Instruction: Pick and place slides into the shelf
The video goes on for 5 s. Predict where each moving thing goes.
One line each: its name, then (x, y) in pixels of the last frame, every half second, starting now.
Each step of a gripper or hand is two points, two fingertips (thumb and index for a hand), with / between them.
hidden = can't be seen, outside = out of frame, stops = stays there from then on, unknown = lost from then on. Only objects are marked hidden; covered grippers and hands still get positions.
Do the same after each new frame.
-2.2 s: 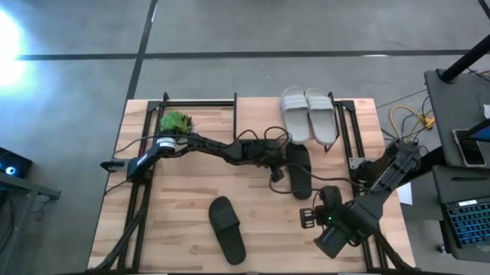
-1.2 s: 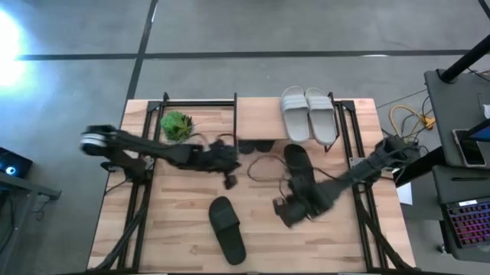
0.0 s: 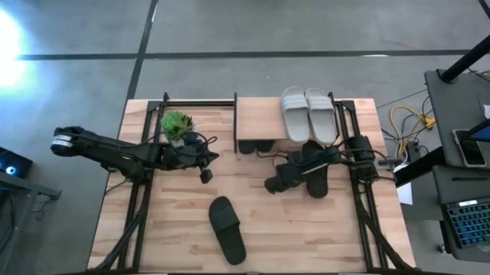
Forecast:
black slide sandal: (315, 169) (315, 169) (315, 169) (315, 168) (315, 167) (315, 166) (315, 166) (315, 160) (312, 150) (310, 144) (310, 144)
robot's right gripper: (303, 165)/(303, 165) (293, 161)/(293, 161) (324, 206)/(325, 206) (331, 207)/(332, 207) (332, 177)/(333, 177) (333, 171)/(334, 171) (319, 198)/(320, 198) (322, 189)/(323, 189) (318, 170)/(319, 170) (311, 163)/(312, 163) (330, 184)/(331, 184)

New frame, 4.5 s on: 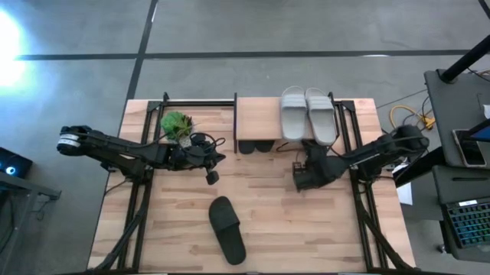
black slide sandal: (310, 144) (310, 144) (310, 144) (308, 136) stops
human hand: outside outside outside outside outside outside outside outside (319, 215)/(332, 212) (324, 227)/(337, 221) (312, 245)/(324, 236)
robot's left gripper: (225, 156)/(225, 156) (225, 156)/(225, 156) (225, 156)/(225, 156) (225, 156)/(225, 156) (225, 156)/(225, 156) (227, 155)/(227, 155) (229, 152)/(229, 152) (220, 148)/(220, 148) (217, 146)/(217, 146) (236, 149)/(236, 149) (220, 154)/(220, 154)
robot's right gripper: (311, 163)/(312, 163) (330, 184)/(331, 184) (327, 173)/(327, 173) (323, 158)/(324, 158) (314, 174)/(314, 174) (292, 190)/(293, 190) (299, 109)/(300, 109) (304, 55)/(305, 56) (288, 52)/(289, 52) (297, 81)/(298, 82) (291, 98)/(292, 98)

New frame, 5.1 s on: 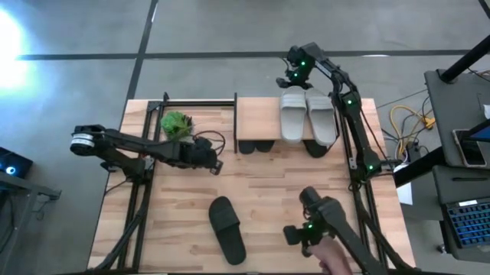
black slide sandal: (227, 230) (227, 230) (227, 230) (227, 230) (227, 230) (227, 230) (227, 230) (227, 230) (230, 230) (236, 229) (241, 229)
human hand: (309, 248)/(321, 239) (308, 253)/(319, 242) (316, 250)/(327, 240) (326, 235)/(338, 230) (336, 228)/(348, 227) outside outside outside outside outside outside
robot's left gripper: (212, 156)/(212, 156) (205, 165)/(205, 165) (202, 165)/(202, 165) (211, 164)/(211, 164) (241, 161)/(241, 161) (243, 170)/(243, 170) (204, 196)/(204, 196) (197, 219)/(197, 219) (217, 219)/(217, 219) (234, 205)/(234, 205) (211, 226)/(212, 231)
robot's right gripper: (287, 100)/(288, 101) (287, 107)/(288, 107) (299, 112)/(300, 112) (311, 76)/(312, 76) (317, 51)/(318, 51) (317, 84)/(318, 84) (313, 153)/(314, 152) (279, 208)/(283, 207) (260, 219)/(263, 218) (280, 234)/(287, 232) (255, 243)/(266, 233)

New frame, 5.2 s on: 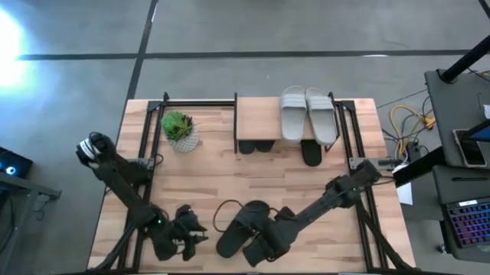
black slide sandal: (243, 228) (243, 228) (251, 219) (265, 190) (277, 181) (287, 175) stops
robot's left gripper: (207, 232)/(208, 239) (209, 255)/(210, 262) (223, 245)/(225, 252) (234, 236)/(236, 242) (236, 237)/(238, 244) (238, 235)/(239, 242) (240, 232)/(242, 238) (250, 217)/(252, 223) (257, 182)/(257, 186) (255, 178)/(255, 181) (268, 180)/(268, 182)
robot's right gripper: (265, 235)/(276, 223) (242, 242)/(253, 230) (258, 219)/(267, 208) (274, 182)/(279, 177) (292, 165)/(299, 159) (289, 167)/(289, 156) (278, 186)/(280, 177) (311, 223)/(318, 221) (328, 194)/(328, 194) (328, 181)/(328, 181) (315, 168)/(315, 168)

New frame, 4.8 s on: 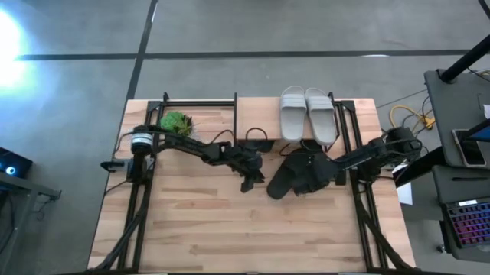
black slide sandal: (289, 173) (289, 173) (287, 173) (285, 170) (283, 168) (281, 166) (282, 165) (284, 163) stops
robot's left gripper: (264, 179)/(263, 181) (269, 181)/(269, 183) (269, 181)/(269, 183) (269, 181)/(269, 183) (269, 176)/(269, 179) (267, 165)/(268, 168) (275, 156)/(276, 159) (276, 159)/(277, 162) (262, 161)/(263, 164) (251, 171)/(252, 174) (221, 171)/(222, 174)
robot's right gripper: (320, 175)/(320, 175) (315, 164)/(315, 164) (308, 171)/(308, 171) (298, 156)/(298, 156) (318, 164)/(318, 164) (309, 188)/(309, 188) (314, 197)/(314, 197) (312, 198)/(312, 198) (306, 203)/(306, 203) (290, 215)/(290, 215) (271, 198)/(271, 198)

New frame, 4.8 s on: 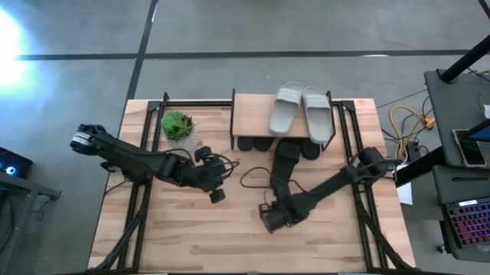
black slide sandal: (284, 163) (285, 158) (286, 153) (288, 144) (290, 132) (293, 123) stops
robot's left gripper: (229, 169)/(230, 173) (210, 166)/(211, 170) (204, 165)/(205, 168) (205, 166)/(206, 169) (207, 166)/(208, 170) (208, 167)/(209, 171) (213, 171)/(214, 174) (235, 171)/(235, 174) (231, 150)/(232, 154) (245, 160)/(246, 163) (261, 165)/(262, 168)
robot's right gripper: (277, 206)/(277, 206) (277, 189)/(277, 189) (283, 183)/(283, 183) (283, 163)/(283, 163) (288, 160)/(288, 160) (287, 162)/(287, 162) (299, 197)/(299, 197) (323, 214)/(323, 214) (304, 175)/(304, 175) (324, 46)/(326, 47) (296, 43)/(297, 43)

